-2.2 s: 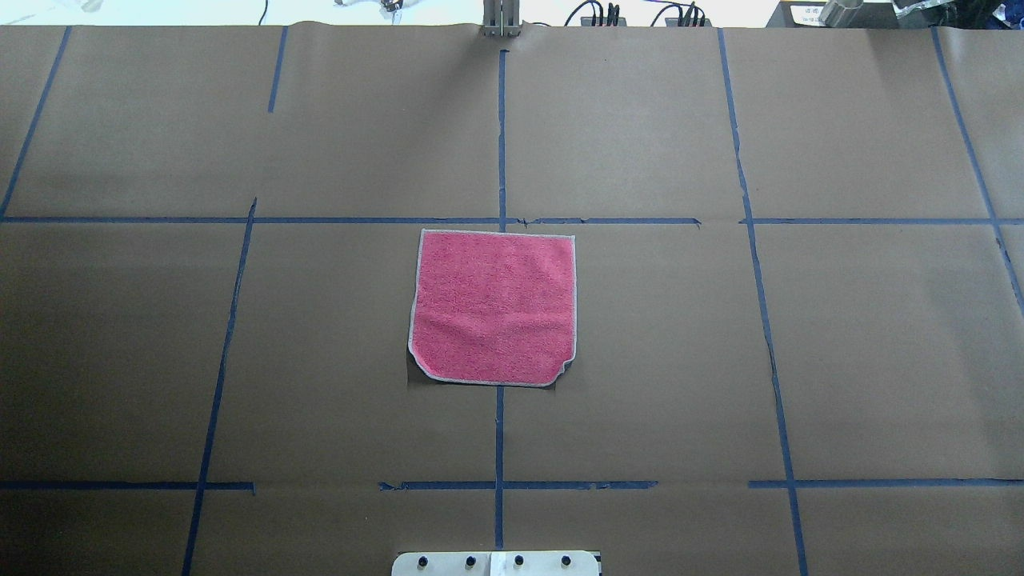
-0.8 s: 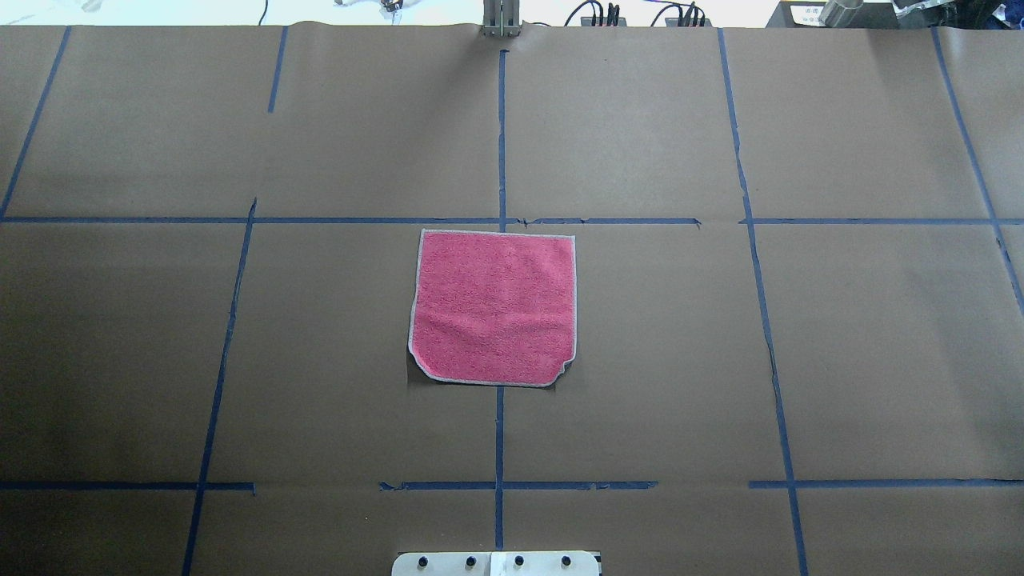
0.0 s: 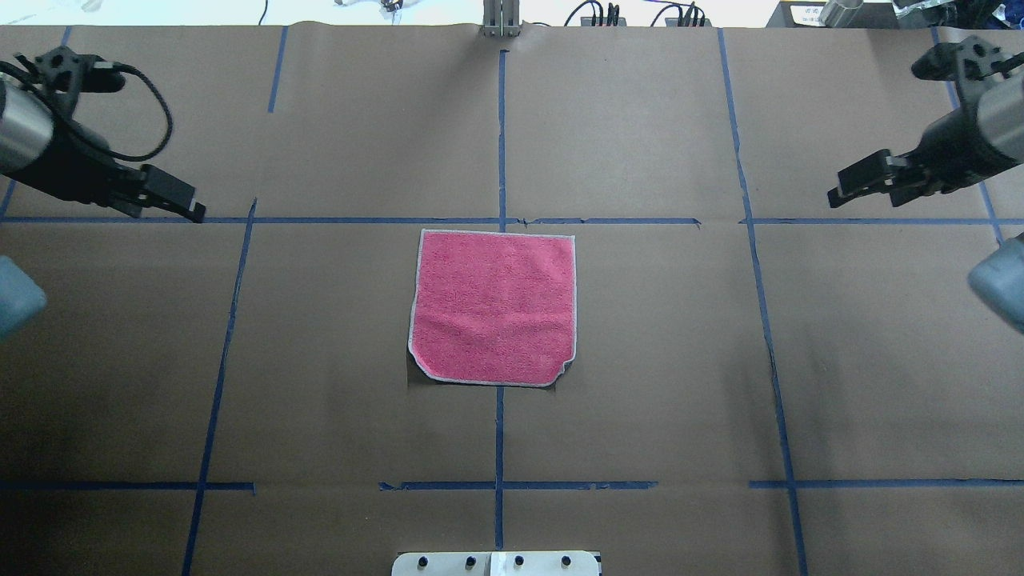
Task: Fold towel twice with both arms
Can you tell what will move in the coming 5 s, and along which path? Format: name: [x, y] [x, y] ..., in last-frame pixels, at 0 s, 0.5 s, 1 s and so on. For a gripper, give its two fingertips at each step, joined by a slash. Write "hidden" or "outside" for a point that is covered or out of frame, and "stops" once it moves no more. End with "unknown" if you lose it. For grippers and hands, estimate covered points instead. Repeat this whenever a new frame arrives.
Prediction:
robot's left gripper: [148, 217]/[206, 222] [288, 278]/[350, 276] [350, 342]/[413, 337] [379, 363]/[440, 357] [387, 365]/[443, 358] [407, 364]/[426, 361] [415, 363]/[415, 363] [415, 363]/[416, 363] [415, 362]/[416, 362] [418, 362]/[419, 362] [423, 369]/[423, 369]
robot's right gripper: [820, 202]/[875, 201] [661, 249]/[721, 256] [580, 317]/[641, 329] [551, 354]/[607, 363] [539, 350]/[588, 360] [538, 350]/[586, 360] [537, 355]/[586, 364] [536, 361]/[578, 369] [545, 362]/[564, 366] [556, 359]/[556, 359] [561, 358]/[562, 358]

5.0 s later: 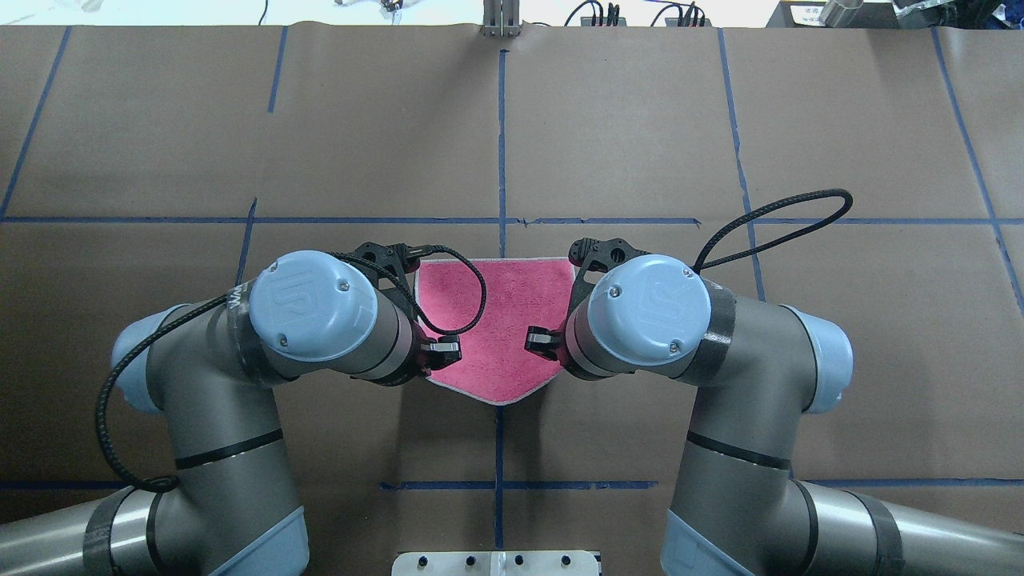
robot's left gripper: [423, 369]/[423, 369] [412, 372]/[412, 372] [403, 347]/[404, 347] [408, 315]/[409, 315] [409, 302]/[410, 301] [398, 273]/[424, 267] [379, 264]/[438, 250] [380, 299]/[436, 286] [394, 337]/[439, 324] [399, 342]/[435, 331] [403, 342]/[430, 333]
robot's right gripper: [561, 358]/[562, 358] [568, 361]/[569, 361] [579, 343]/[579, 343] [570, 316]/[571, 316] [568, 294]/[568, 294] [556, 258]/[567, 261] [547, 223]/[602, 237] [599, 216]/[659, 223] [675, 202]/[736, 202] [697, 204]/[758, 201] [697, 204]/[758, 202]

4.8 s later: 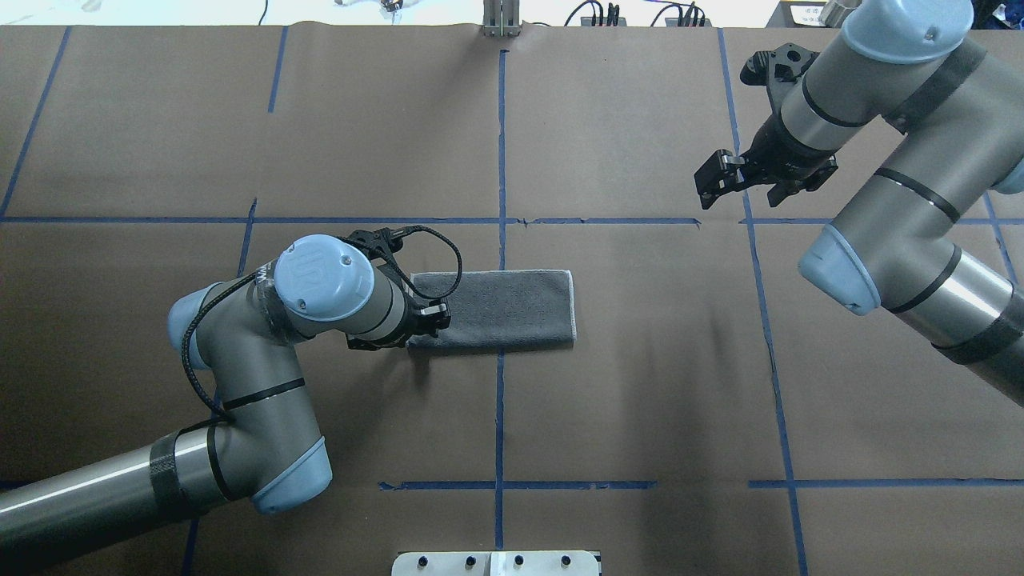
pink and grey towel: [490, 310] [495, 310] [501, 310] [523, 307] [546, 299] stops
robot's left gripper: [401, 342]/[432, 333] [413, 339]/[422, 337] [432, 334]/[433, 334] [501, 307]/[502, 307] [566, 296]/[566, 295] [583, 299]/[591, 296] [553, 277]/[603, 267] [415, 236]/[478, 237] [195, 185]/[254, 202] outside/[9, 206] outside
robot's right gripper: [698, 204]/[758, 202] [698, 204]/[758, 201] [724, 200]/[784, 194] [765, 201]/[823, 191] [774, 203]/[832, 192] [774, 204]/[832, 193] [775, 204]/[833, 193] [833, 206]/[890, 190] [983, 228]/outside outside outside

